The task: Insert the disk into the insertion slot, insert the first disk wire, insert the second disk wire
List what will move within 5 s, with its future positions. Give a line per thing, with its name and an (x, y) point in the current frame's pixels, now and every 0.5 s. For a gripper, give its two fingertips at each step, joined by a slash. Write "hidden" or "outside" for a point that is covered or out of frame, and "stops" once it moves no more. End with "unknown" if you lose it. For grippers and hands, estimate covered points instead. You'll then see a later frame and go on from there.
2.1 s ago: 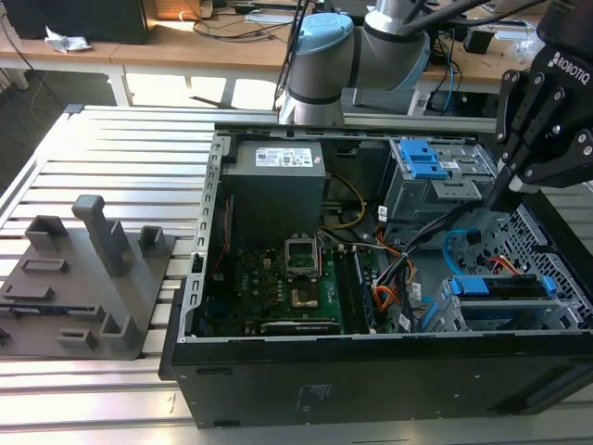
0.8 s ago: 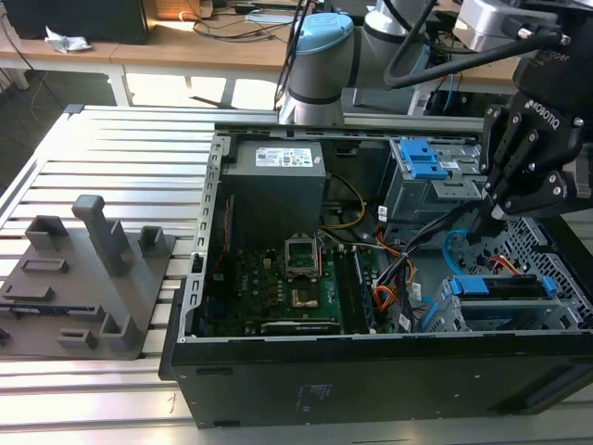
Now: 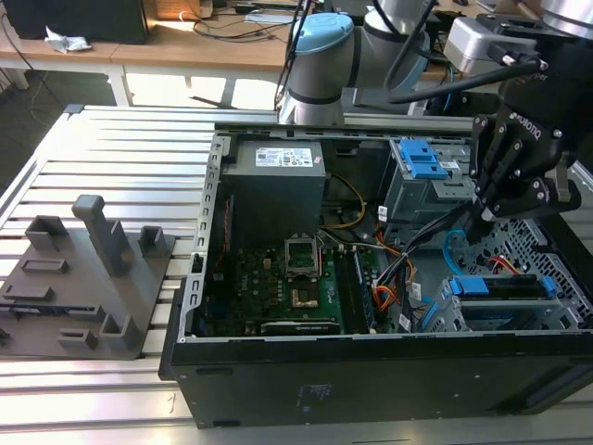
gripper: (471, 228)/(472, 228) (466, 217)/(466, 218) (463, 220)/(463, 221) (464, 222)/(464, 222) (465, 222)/(466, 223) (463, 220)/(468, 225) (460, 216)/(472, 229) (463, 221)/(475, 234) (460, 228)/(472, 240) stops

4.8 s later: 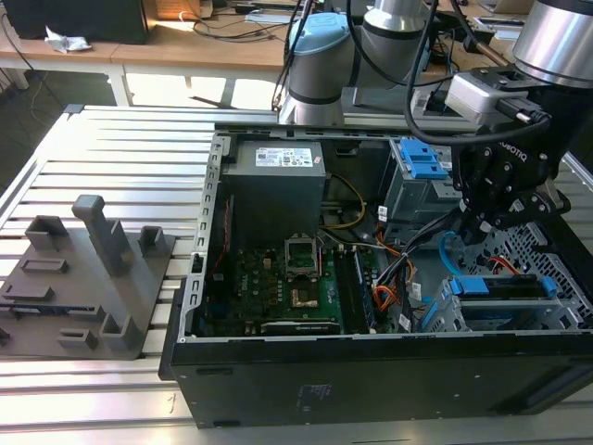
gripper: (463, 231)/(469, 238) (463, 231)/(470, 238) (462, 231)/(473, 242) (464, 238)/(476, 249) (465, 239)/(476, 248) (468, 242)/(472, 246) (469, 243)/(473, 246) (470, 248)/(474, 252) (470, 245)/(474, 249) stops

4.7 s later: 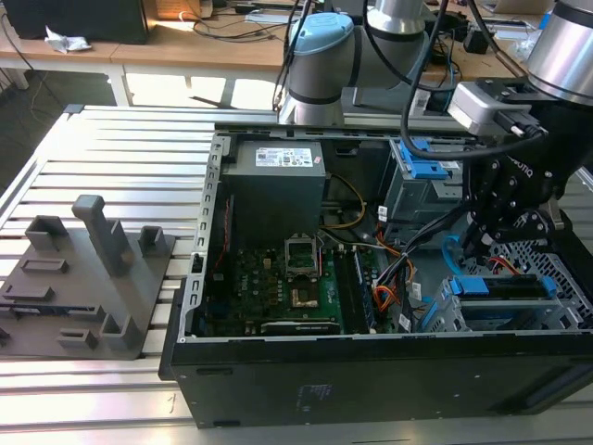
blue SATA cable: (455, 252) (458, 252) (460, 253) (463, 253) (466, 253) (472, 254) (478, 254) (479, 254) stops
gripper: (469, 245)/(472, 249) (468, 244)/(470, 249) (467, 244)/(468, 248) (467, 245)/(469, 249) (485, 250)/(487, 254) (498, 259)/(500, 264) (505, 271)/(507, 276) (503, 265)/(505, 270) (507, 269)/(509, 274) stops

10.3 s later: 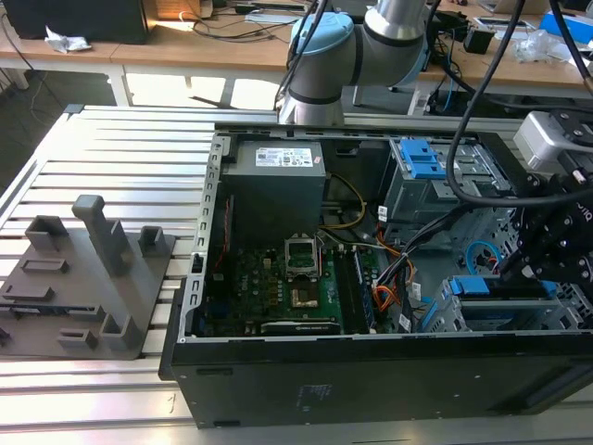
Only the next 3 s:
gripper: (508, 272)/(511, 277) (508, 273)/(510, 278) (507, 272)/(510, 279) (510, 265)/(515, 276) (521, 258)/(523, 262) (531, 249)/(531, 250) (533, 247)/(534, 247)

